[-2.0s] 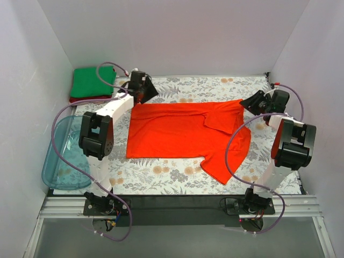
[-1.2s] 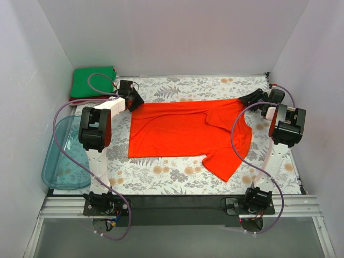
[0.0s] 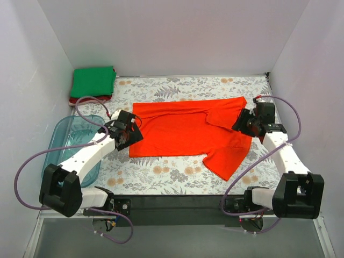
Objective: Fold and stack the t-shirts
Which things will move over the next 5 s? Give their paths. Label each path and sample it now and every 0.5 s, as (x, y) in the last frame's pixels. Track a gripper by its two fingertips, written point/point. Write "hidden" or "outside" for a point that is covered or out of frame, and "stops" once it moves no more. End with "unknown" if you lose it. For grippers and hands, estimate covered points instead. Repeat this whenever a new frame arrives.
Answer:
orange-red t-shirt: (193, 133) (193, 133) (193, 133) (193, 133) (192, 133) (192, 134) (191, 132) (190, 125) stops
robot's left gripper: (126, 145)/(139, 139) (125, 159)/(135, 154) (129, 157)/(133, 155) (130, 157)/(131, 156) (129, 157)/(130, 156) (127, 158)/(129, 157) (126, 147)/(127, 146) (124, 134)/(126, 133) (126, 130)/(128, 129) (127, 128)/(129, 127) (122, 131)/(131, 126)
robot's right gripper: (233, 127)/(242, 130) (234, 144)/(243, 146) (239, 144)/(249, 147) (245, 149)/(251, 152) (244, 150)/(250, 152) (248, 153)/(248, 153) (249, 137)/(249, 137) (245, 126)/(245, 126) (244, 127)/(244, 127) (246, 127)/(246, 127) (242, 125)/(246, 127)

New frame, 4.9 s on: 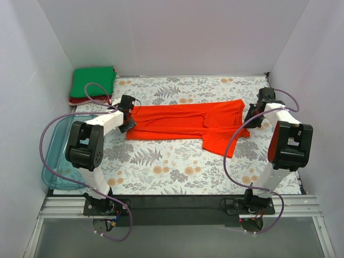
robot's left gripper: (125, 130)/(130, 128) (120, 128)/(134, 121) (128, 147)/(142, 140) (150, 148)/(164, 143) (167, 143)/(180, 140) (152, 138)/(165, 133) (138, 137)/(150, 131) (131, 140)/(143, 133) (123, 142)/(135, 134) (122, 144)/(133, 135) (122, 145)/(131, 137)
robot's right gripper: (244, 127)/(245, 127) (238, 124)/(244, 126) (229, 146)/(236, 149) (229, 149)/(229, 149) (227, 128)/(227, 128) (216, 112)/(216, 112) (213, 106)/(213, 106) (214, 105)/(214, 105) (224, 108)/(229, 113) (238, 128)/(244, 136) (240, 125)/(245, 133)

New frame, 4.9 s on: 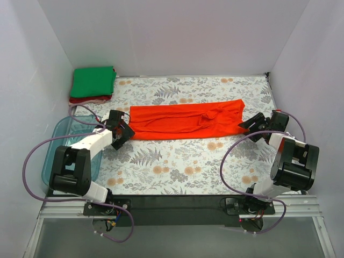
orange-red t-shirt: (189, 121) (189, 121) (191, 122) (193, 122) (193, 123) (194, 123) stops
robot's left gripper: (122, 145)/(131, 136) (124, 144)/(130, 138) (126, 141)/(126, 140) (122, 148)/(127, 141) (135, 132)/(137, 129) (136, 140)/(138, 138) (128, 146)/(132, 140) (117, 137)/(130, 127) (116, 139)/(130, 130) stops
robot's right gripper: (239, 125)/(244, 132) (242, 127)/(246, 134) (248, 134)/(248, 134) (252, 137)/(252, 137) (251, 137)/(251, 137) (252, 137)/(252, 137) (256, 139)/(258, 143) (242, 117)/(248, 120) (224, 123)/(226, 124) (214, 119)/(216, 119) (209, 110)/(211, 110)

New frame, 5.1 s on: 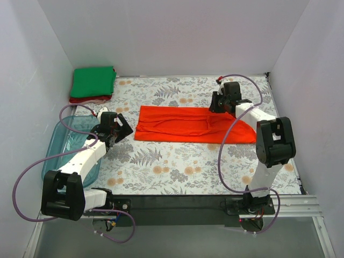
robot's left gripper: (116, 139)/(130, 130) (117, 139)/(130, 130) (125, 139)/(134, 133) (143, 134)/(146, 132) (142, 136)/(145, 133) (141, 137)/(144, 135) (140, 138)/(144, 134) (137, 134)/(141, 131) (136, 139)/(139, 137) (135, 140)/(138, 137) (135, 130)/(139, 128)
robot's right gripper: (210, 109)/(213, 109) (209, 110)/(213, 110) (179, 126)/(182, 124) (174, 135)/(179, 128) (176, 133)/(182, 125) (179, 124)/(184, 117) (178, 117)/(184, 110) (165, 127)/(170, 119) (164, 130)/(169, 122) (163, 121)/(169, 114) (170, 113)/(176, 107)

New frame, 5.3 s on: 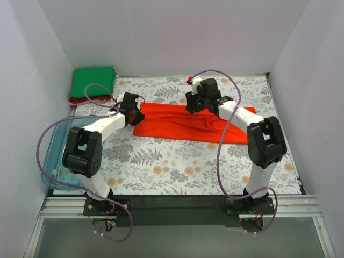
robot's left gripper: (140, 121)/(143, 119) (139, 124)/(141, 122) (137, 126)/(140, 124) (130, 127)/(139, 121) (143, 131)/(157, 126) (180, 115)/(192, 115) (194, 118)/(203, 120) (199, 117)/(206, 118) (204, 118)/(209, 119) (206, 117)/(208, 117) (204, 120)/(204, 120)
robot's right gripper: (185, 109)/(190, 106) (197, 131)/(199, 130) (208, 125)/(209, 125) (209, 112)/(214, 112) (224, 115)/(230, 117) (226, 117)/(230, 121) (225, 116)/(229, 119) (224, 115)/(228, 118) (224, 114)/(227, 117) (226, 113)/(226, 113) (226, 113)/(226, 113)

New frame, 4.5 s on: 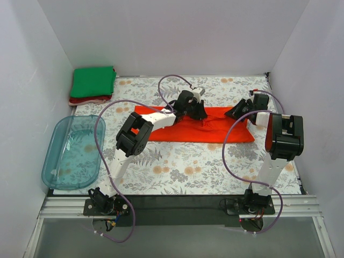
orange-red t-shirt: (191, 125) (191, 125) (191, 125) (191, 125) (191, 125) (191, 125) (192, 125) (192, 125) (191, 125) (191, 125) (186, 134)
robot's left gripper: (206, 116)/(208, 117) (203, 120)/(204, 121) (204, 120)/(205, 121) (205, 120)/(206, 121) (203, 125)/(204, 127) (194, 106)/(200, 110) (151, 129)/(160, 126) (147, 132)/(156, 129) (143, 126)/(152, 122) (143, 128)/(151, 125) (158, 169)/(166, 168)
robot's right gripper: (226, 113)/(226, 113) (226, 113)/(226, 113) (227, 114)/(227, 114) (229, 120)/(229, 120) (229, 125)/(229, 125) (229, 115)/(231, 117) (200, 115)/(202, 116) (200, 127)/(201, 127) (206, 118)/(208, 119) (220, 126)/(222, 128) (215, 110)/(218, 112)

